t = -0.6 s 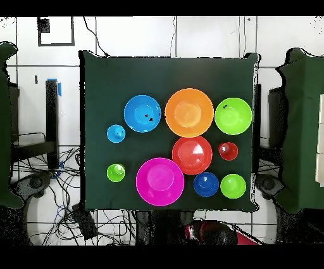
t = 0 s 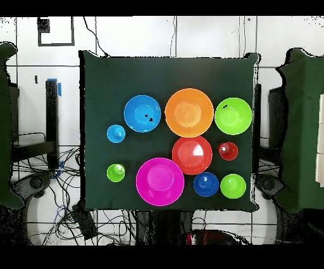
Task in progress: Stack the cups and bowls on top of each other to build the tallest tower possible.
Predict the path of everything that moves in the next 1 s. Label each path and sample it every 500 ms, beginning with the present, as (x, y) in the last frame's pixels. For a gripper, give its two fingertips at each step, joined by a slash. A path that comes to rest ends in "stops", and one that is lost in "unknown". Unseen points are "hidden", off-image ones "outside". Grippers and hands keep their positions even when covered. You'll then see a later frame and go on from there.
gripper: (184, 235)/(192, 233) (187, 242)/(196, 240) (189, 232)/(198, 231)

